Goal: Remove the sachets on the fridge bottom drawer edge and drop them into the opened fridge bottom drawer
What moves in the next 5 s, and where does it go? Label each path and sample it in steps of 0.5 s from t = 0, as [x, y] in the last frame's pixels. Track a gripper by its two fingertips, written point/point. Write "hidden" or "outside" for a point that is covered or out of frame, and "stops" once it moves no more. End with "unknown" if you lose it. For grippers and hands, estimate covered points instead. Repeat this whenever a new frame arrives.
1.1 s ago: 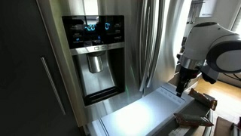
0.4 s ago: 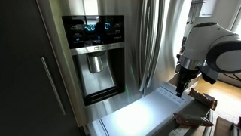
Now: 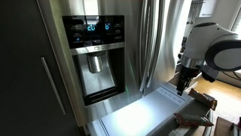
brown and purple sachet: [203, 99] [203, 99] [203, 99] [203, 99] [203, 99] [203, 99] [201, 98] [191, 96] [180, 97] [165, 104] [165, 104]
gripper: [186, 87]/[180, 95] [194, 81]/[187, 88] [193, 81]/[186, 88] [210, 85]/[202, 92] [214, 88]/[208, 96] [208, 92]/[204, 99] [201, 97]/[199, 100] [191, 93]/[190, 95] [184, 90]/[180, 91] [186, 90]/[178, 94] [188, 99]/[183, 108]

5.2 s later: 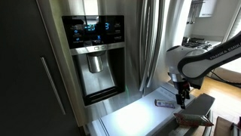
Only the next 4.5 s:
red and green sachet: [193, 120] [193, 120] [193, 120] [193, 121] [189, 115] [181, 104] [170, 99] [162, 112] stops
gripper: [188, 99]/[184, 108] [189, 104]/[187, 114] [193, 113]/[195, 125] [193, 118]/[195, 125] [190, 115]/[190, 118] [181, 102]/[180, 104] [173, 94]/[171, 95] [175, 89]/[168, 92] [186, 80]/[178, 83] [199, 71]/[190, 74]

